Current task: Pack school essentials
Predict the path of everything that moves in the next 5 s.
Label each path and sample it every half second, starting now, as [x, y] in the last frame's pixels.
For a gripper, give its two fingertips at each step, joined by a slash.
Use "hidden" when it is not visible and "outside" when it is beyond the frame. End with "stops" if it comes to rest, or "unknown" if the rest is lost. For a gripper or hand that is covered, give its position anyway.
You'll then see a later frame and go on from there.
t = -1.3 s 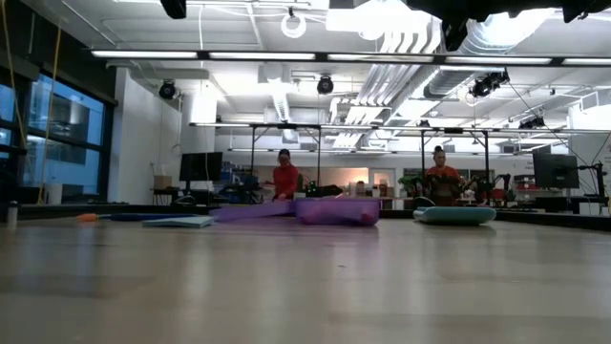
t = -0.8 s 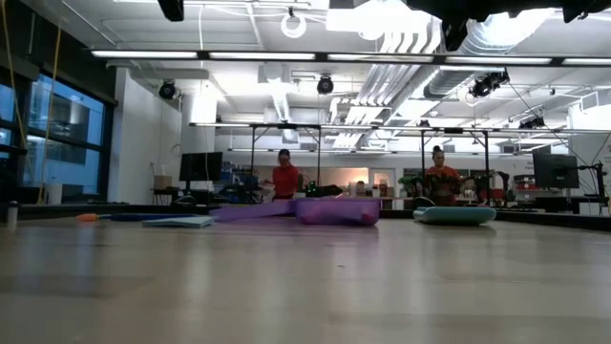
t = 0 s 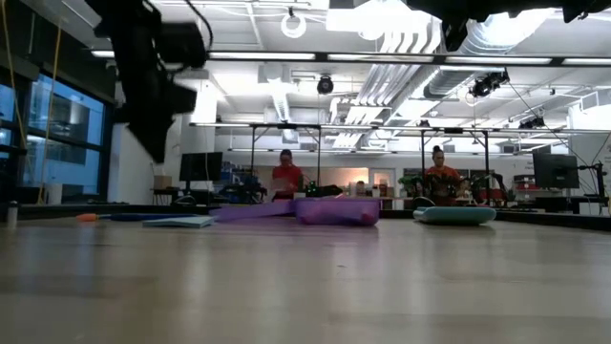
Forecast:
blue pen: [148, 217] [148, 217] [148, 217] [151, 214] [168, 199] [206, 131] [250, 27] [255, 4] [264, 3] [296, 25] [353, 118]
robot's left gripper: [158, 163]/[158, 163] [155, 206]/[157, 206] [156, 217]/[160, 219] [155, 223]/[157, 225] [160, 219]/[160, 219] [222, 144]/[223, 144] outside outside outside [303, 11]/[304, 9] [358, 117]/[359, 116]

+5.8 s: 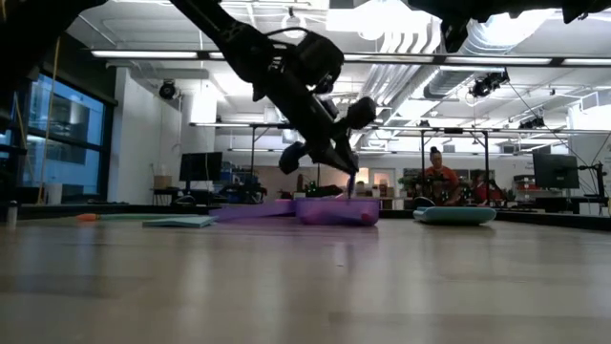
blue pen: [351, 179] [356, 183] [353, 198] [351, 212] [349, 218] stops
robot's left gripper: [353, 169]/[354, 168] [356, 175]/[359, 173] [352, 174]/[363, 167] [330, 42]/[338, 31] outside outside outside outside [222, 66]/[230, 58] [134, 179]/[145, 179] [121, 215]/[130, 217]
robot's right gripper: [410, 2]/[410, 2] [410, 5]/[410, 5] [410, 5]/[410, 5] [410, 5]/[410, 5] [410, 6]/[410, 6] [411, 3]/[411, 3] outside outside outside outside outside

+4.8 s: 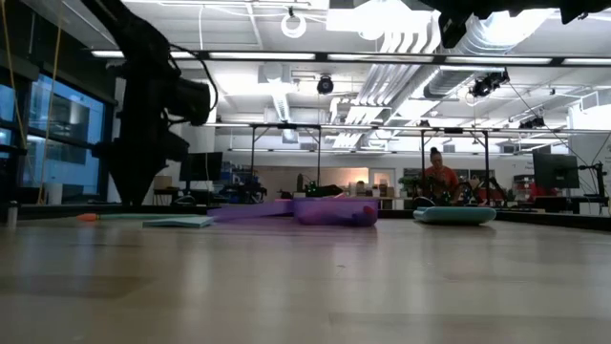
green pencil with orange eraser cap: [132, 217] [132, 217] [148, 193] [164, 169] [194, 133] [243, 79] [293, 25] [319, 15] [328, 34] [337, 62] [345, 121]
robot's left gripper: [125, 204]/[134, 205] [120, 222]/[128, 224] [125, 223]/[125, 224] [138, 206]/[138, 206] [213, 90]/[214, 90] outside outside outside outside [337, 82]/[337, 82] [335, 178]/[335, 177]

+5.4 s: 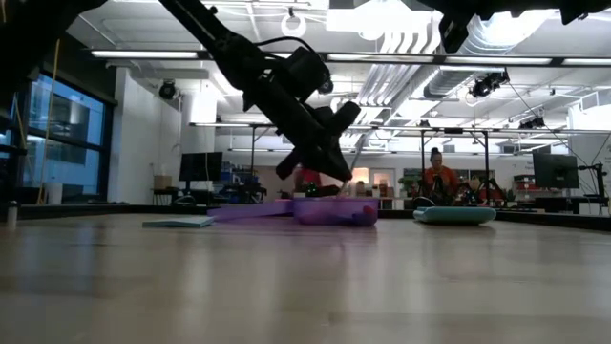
green pencil with orange eraser cap: [350, 169] [350, 174] [338, 194] [333, 204] stops
robot's left gripper: [347, 176]/[348, 175] [347, 182]/[348, 182] [334, 192]/[339, 190] [329, 174]/[339, 168] [317, 8]/outside outside outside outside outside [198, 111]/[201, 103] [181, 196]/[170, 202]

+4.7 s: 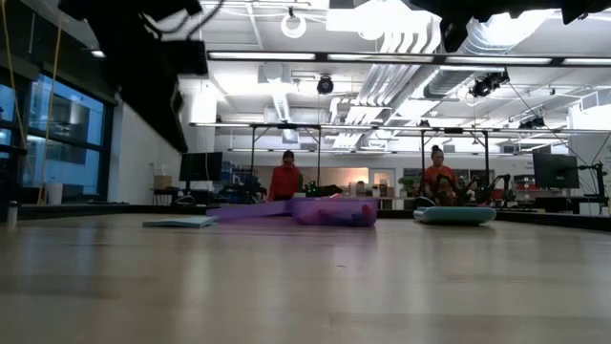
robot's left gripper: [189, 152]/[187, 150] [179, 208]/[168, 215] [183, 223]/[173, 230] [182, 224]/[181, 225] [199, 189]/[199, 189] [212, 155]/[212, 155] [222, 204]/[222, 204] [226, 210]/[226, 210] [185, 228]/[185, 228] [233, 192]/[233, 192] [230, 222]/[230, 222]
robot's right gripper: [412, 0]/[412, 0] [412, 2]/[412, 2] [412, 3]/[412, 3] [412, 3]/[412, 3] [412, 3]/[412, 3] [412, 3]/[412, 3] [412, 5]/[412, 5] [412, 6]/[412, 6] [413, 9]/[413, 9] stops

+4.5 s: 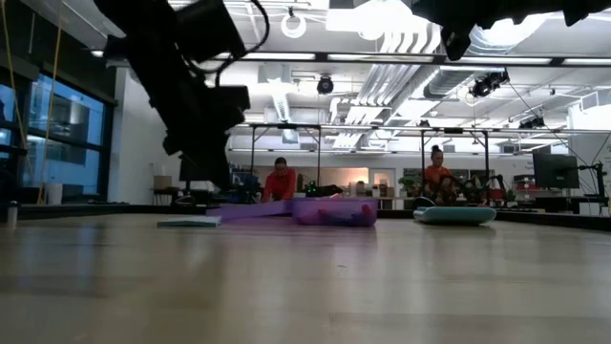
light blue sticky note pad: [190, 222] [174, 221] [158, 221] [142, 221] [142, 221] [142, 221] [142, 221] [147, 219] [157, 207] [183, 148] [241, 49]
robot's left gripper: [233, 192]/[233, 192] [230, 222]/[230, 222] [176, 226]/[176, 226] [134, 220]/[134, 220] [179, 173]/[182, 175] [169, 200]/[181, 202] [165, 216]/[175, 223] [170, 221]/[170, 222] [177, 195]/[177, 195] [190, 131]/[190, 131] [246, 7]/[246, 7]
robot's right gripper: [414, 12]/[414, 12] [414, 14]/[414, 14] [414, 16]/[414, 16] [415, 19]/[415, 19] [416, 22]/[416, 22] [418, 28]/[418, 28] [418, 28]/[418, 28] [418, 29]/[418, 29] [418, 30]/[418, 30] [419, 31]/[419, 31] [415, 19]/[415, 19]

